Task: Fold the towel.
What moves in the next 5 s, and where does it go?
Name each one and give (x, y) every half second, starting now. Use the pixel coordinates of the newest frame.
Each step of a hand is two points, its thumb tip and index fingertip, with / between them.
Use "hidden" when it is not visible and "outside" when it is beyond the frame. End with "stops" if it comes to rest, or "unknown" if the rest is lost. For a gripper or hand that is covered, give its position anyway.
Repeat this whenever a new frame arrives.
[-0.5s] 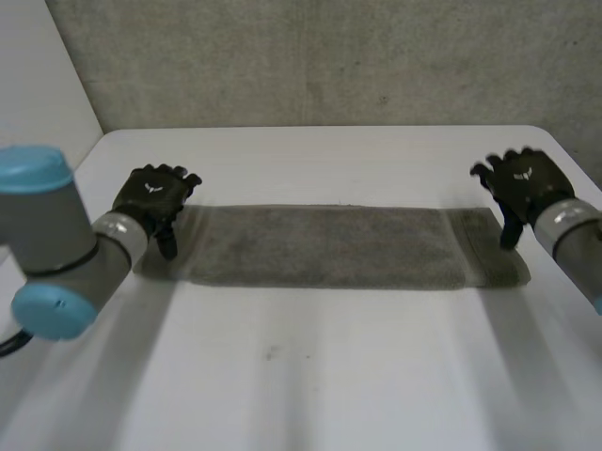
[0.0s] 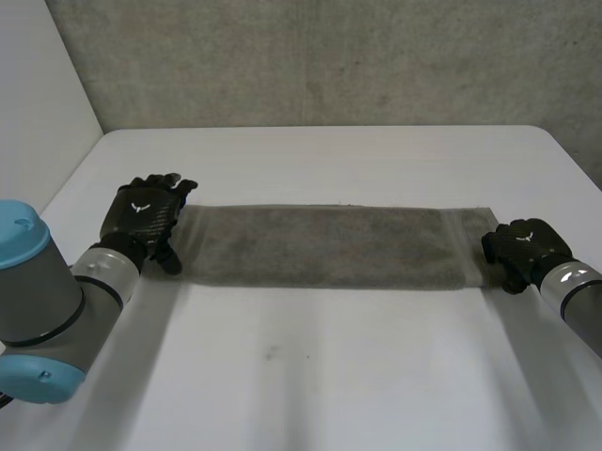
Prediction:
gray towel: (333, 247) (372, 255) (412, 263) (337, 268) (337, 268) (343, 269) (353, 279) (330, 284) stops
left hand: (175, 271)/(195, 185) (174, 273)/(195, 187) (174, 275)/(195, 190) (174, 276)/(195, 190) (182, 281)/(204, 195) (186, 280)/(209, 194) (188, 254)/(209, 164) (208, 231)/(218, 136) (274, 288)/(281, 205) (279, 307)/(283, 225) (270, 283)/(275, 195)
right hand: (509, 288)/(489, 257) (527, 228)/(510, 197) (546, 169)/(531, 137) (285, 319)/(239, 275) (439, 296)/(409, 232) (448, 283)/(426, 250) (415, 265)/(392, 233) (304, 324)/(274, 289) (373, 297)/(344, 232) (379, 286)/(347, 209) (378, 259)/(344, 179)

